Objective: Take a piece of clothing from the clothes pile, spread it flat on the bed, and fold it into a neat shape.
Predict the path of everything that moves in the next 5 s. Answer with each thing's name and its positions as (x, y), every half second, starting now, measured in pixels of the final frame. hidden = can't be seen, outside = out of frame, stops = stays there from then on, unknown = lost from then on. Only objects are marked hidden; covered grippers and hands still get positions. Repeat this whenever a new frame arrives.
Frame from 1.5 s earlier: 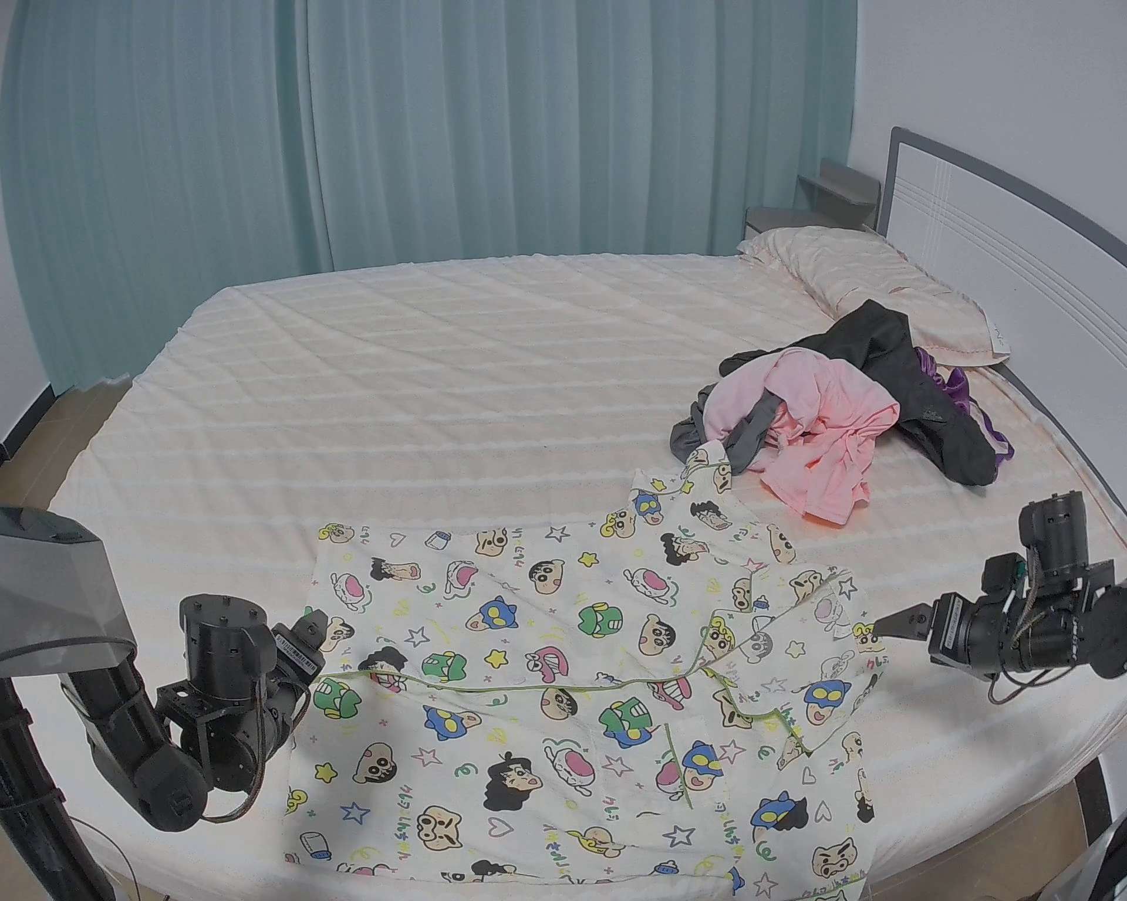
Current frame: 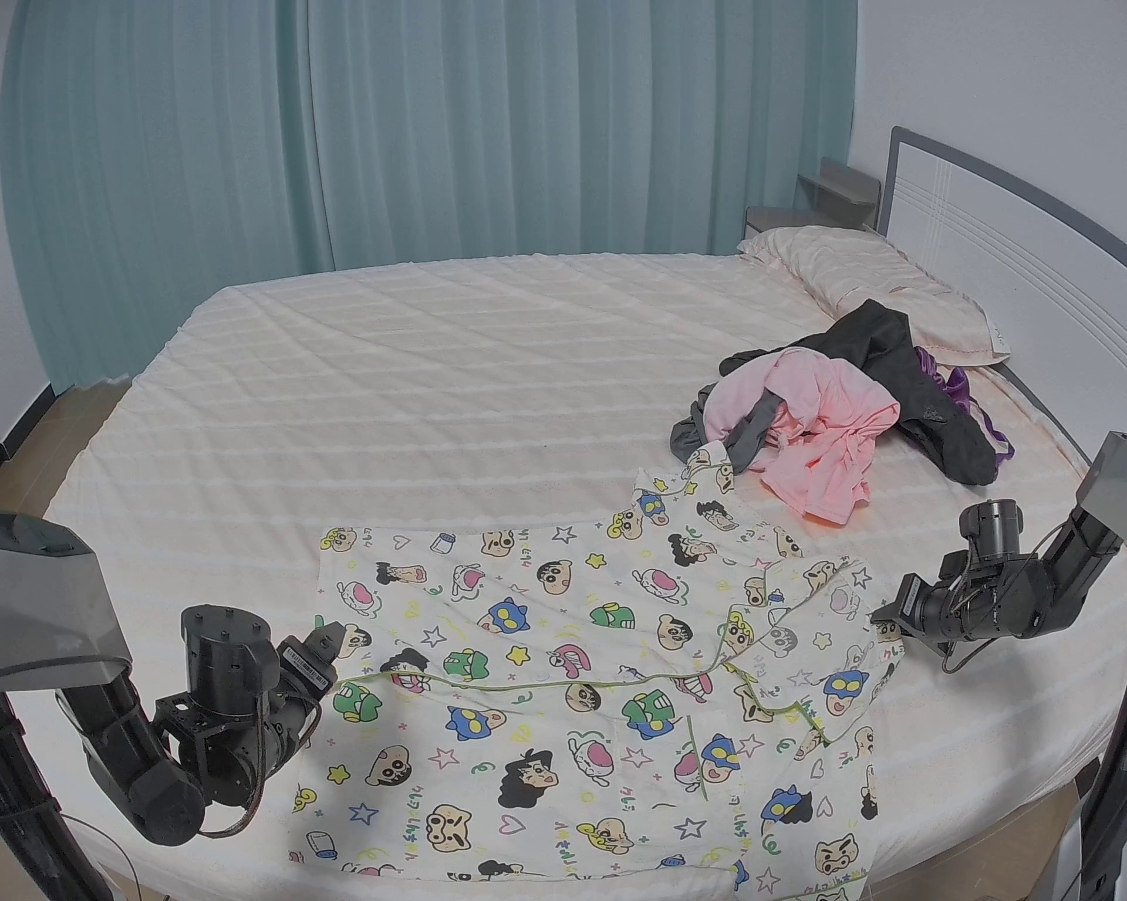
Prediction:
white cartoon-print pajama shirt: (609, 702) (609, 693) (609, 650) (608, 618) (608, 618) (608, 618) (605, 618) (603, 618) (602, 615) (599, 604) (599, 604)
robot's left gripper: (304, 671) (315, 683) (327, 727) (335, 759) (330, 753) (324, 743) (312, 755) stops
robot's right gripper: (894, 620) (917, 614) (918, 663) (916, 694) (907, 703) (906, 708) (900, 724) (871, 695) (837, 681) (829, 631) (864, 637)

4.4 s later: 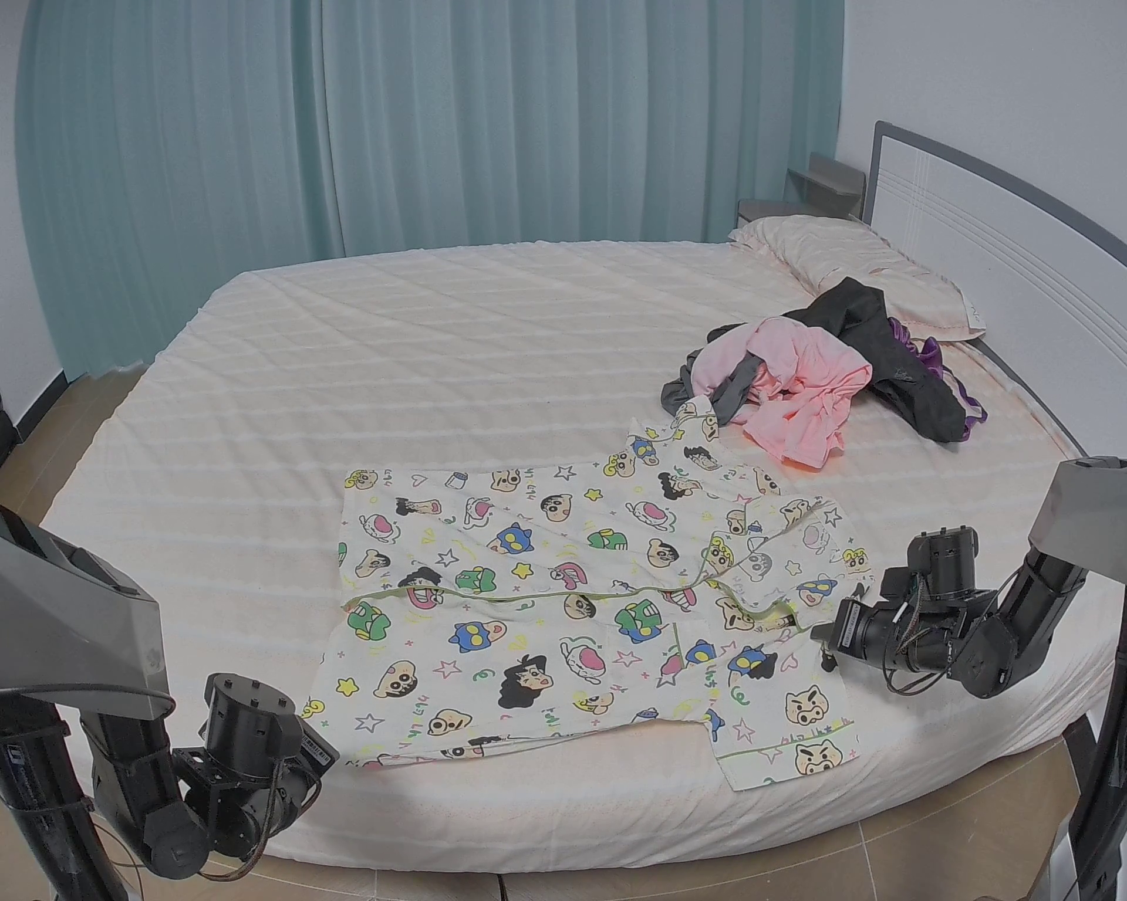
white cartoon-print pajama shirt: (599, 604) (599, 604) (599, 604) (599, 604) (599, 604) (602, 612) (605, 618) (604, 637) (604, 653) (606, 670) (606, 659)
robot's left gripper: (305, 753) (306, 753) (306, 754) (305, 754) (305, 753) (304, 752) (313, 766) (288, 787) (300, 826) (306, 862) (305, 850)
robot's right gripper: (831, 633) (852, 636) (879, 690) (858, 742) (846, 739) (862, 765) (891, 788) (912, 803) (918, 821) (922, 837) (925, 828)

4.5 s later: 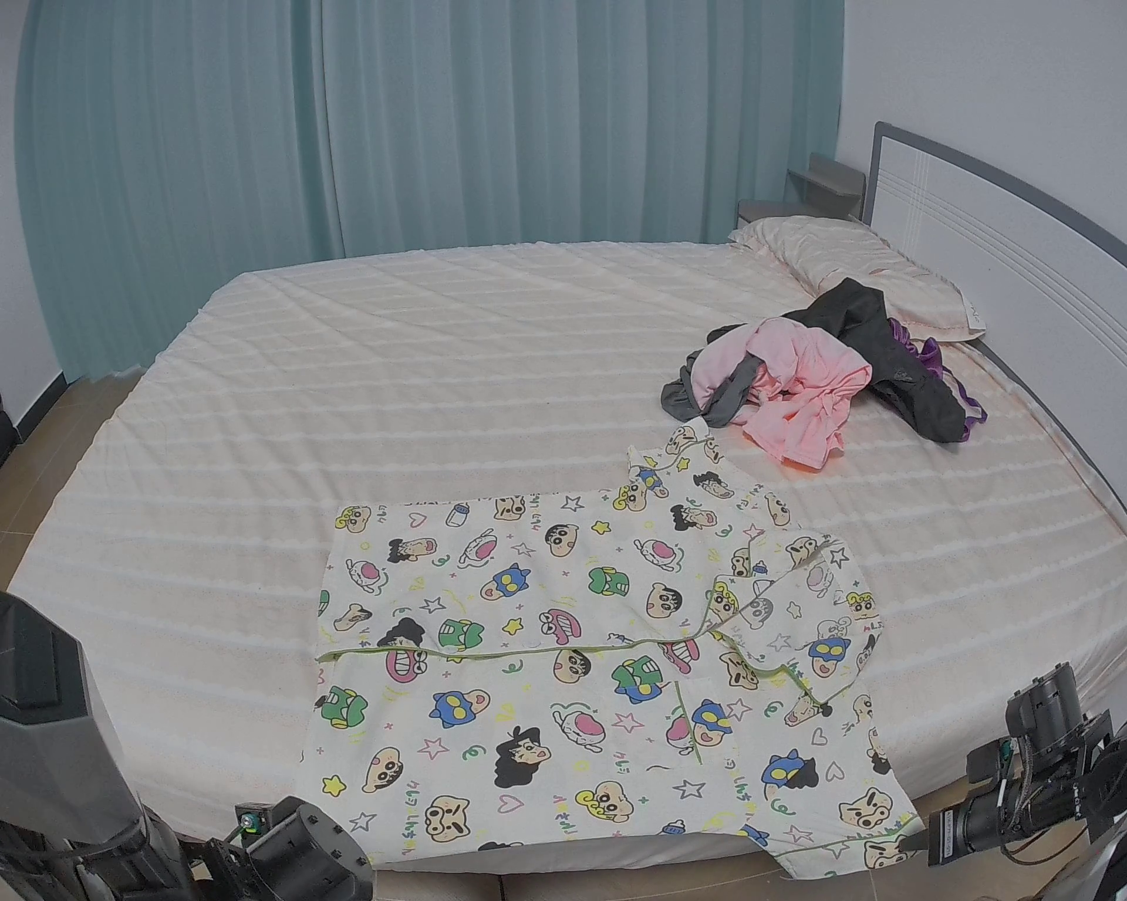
white cartoon-print pajama shirt: (606, 670) (606, 659) (606, 648) (606, 637) (600, 613) (597, 603) stops
robot's left gripper: (306, 862) (305, 850) (293, 780) (297, 718) (302, 661) (321, 610) (335, 603) (327, 600) (291, 599) (281, 606) (280, 606)
robot's right gripper: (922, 837) (925, 828) (934, 753) (930, 695) (905, 630) (871, 582) (839, 569) (840, 569) (850, 575) (807, 577) (805, 586)

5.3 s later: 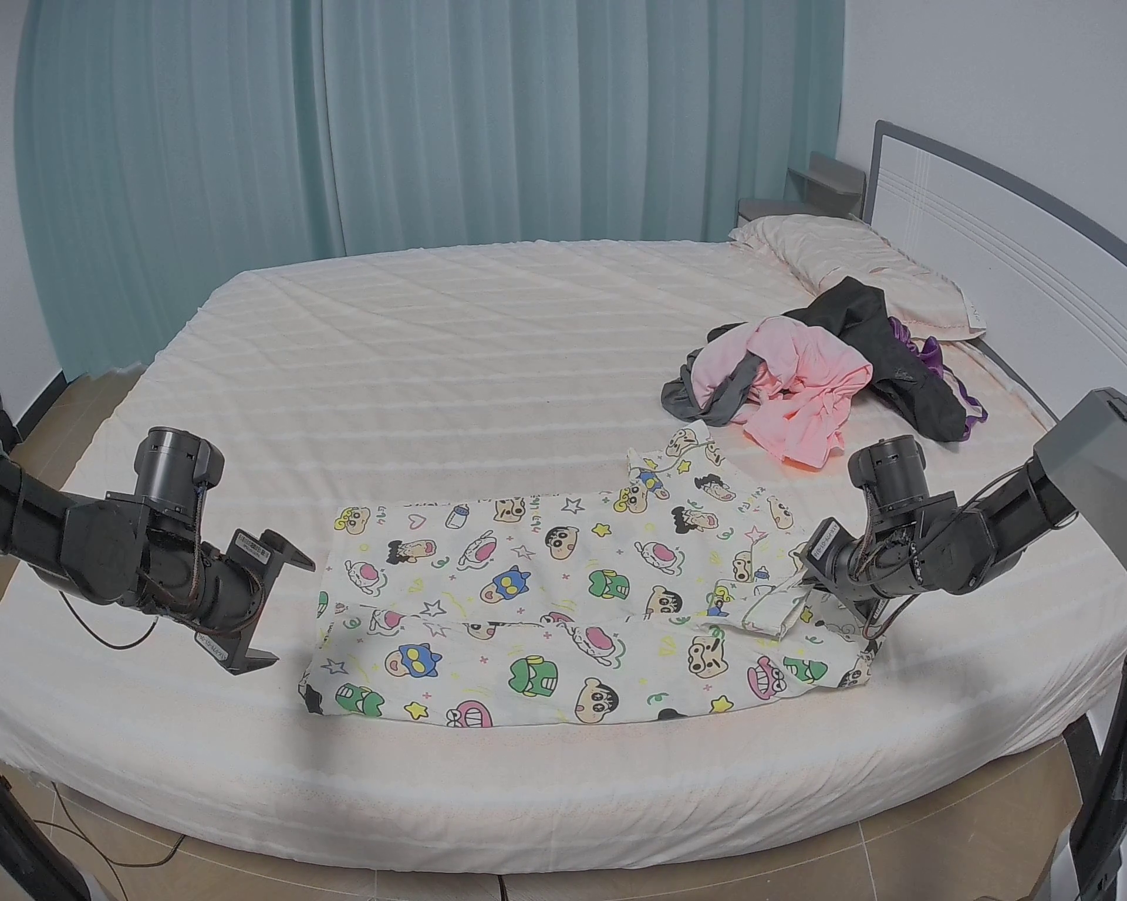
robot's left gripper: (280, 610) (285, 619) (287, 623) (288, 623) (291, 624) (294, 635) (290, 640) (321, 647) (313, 669) (303, 695) (295, 675)
robot's right gripper: (818, 579) (831, 580) (834, 632) (837, 666) (809, 633) (798, 648) (808, 634) (812, 633) (811, 632) (811, 631) (829, 609)

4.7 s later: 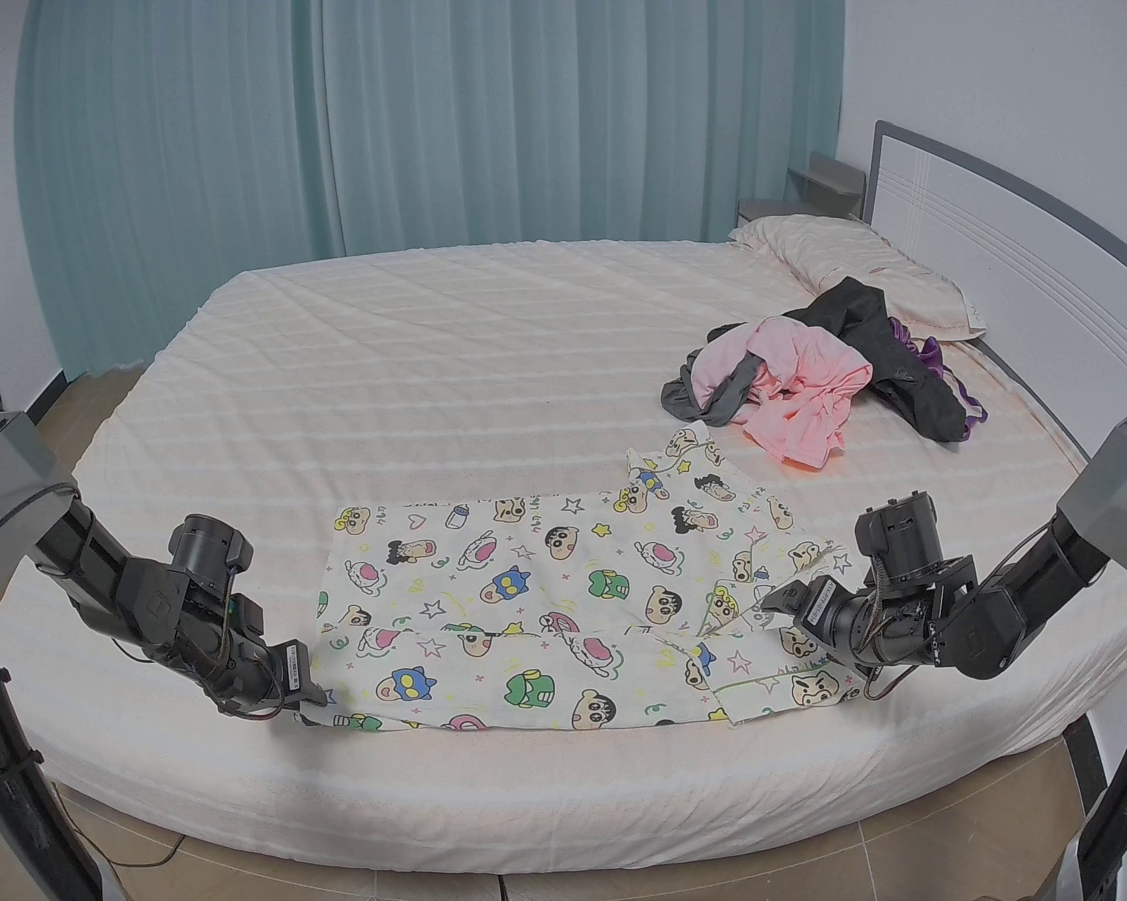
robot's left gripper: (302, 698) (294, 638) (325, 631) (331, 639) (331, 639) (324, 644) (311, 646) (320, 630) (337, 625) (331, 622) (323, 621)
robot's right gripper: (811, 630) (841, 604) (849, 624) (835, 621) (824, 631) (827, 590) (829, 587) (826, 594) (824, 597) (824, 593) (813, 579)

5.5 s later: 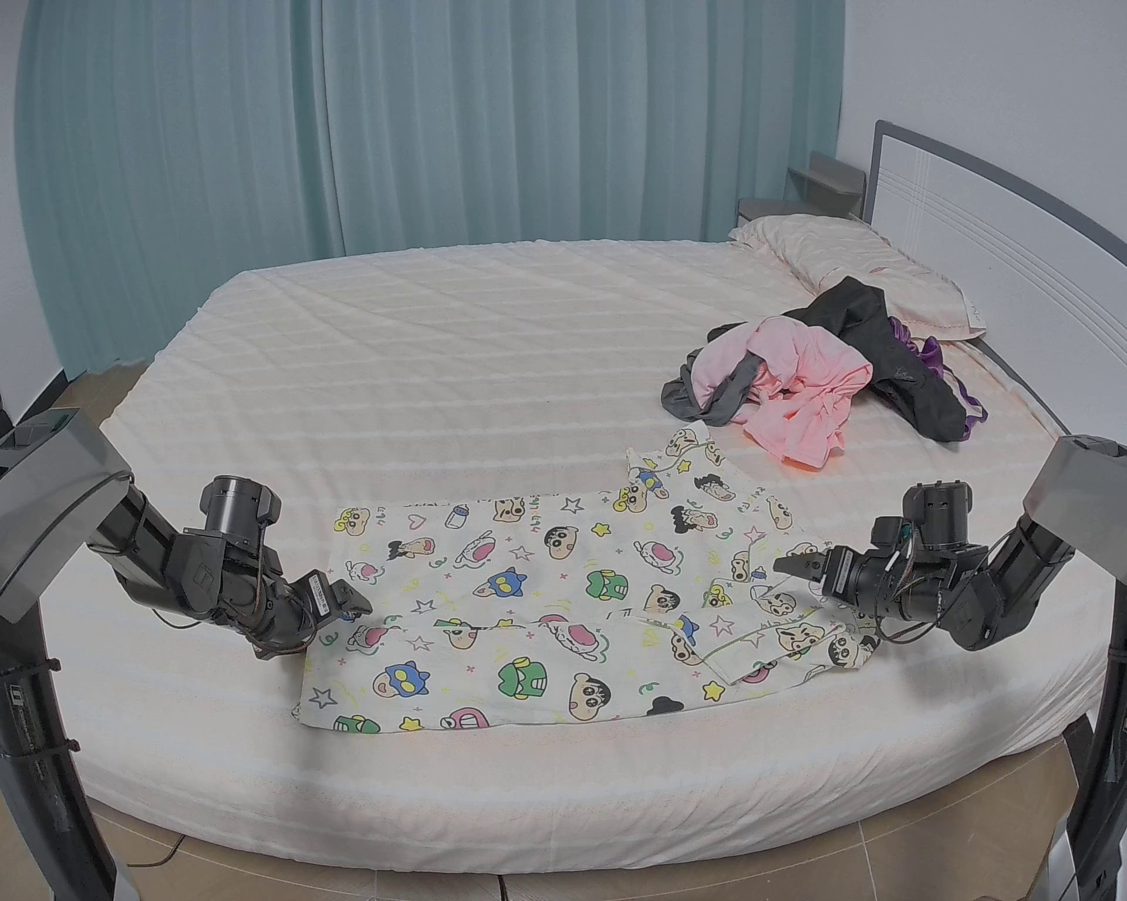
robot's left gripper: (324, 626) (293, 614) (304, 623) (307, 629) (308, 634) (310, 639) (312, 645) (313, 646) (315, 647) (319, 649) (319, 635)
robot's right gripper: (817, 579) (844, 575) (839, 613) (821, 615) (833, 626) (842, 628) (843, 675) (813, 623) (744, 647) (760, 644) (822, 610)

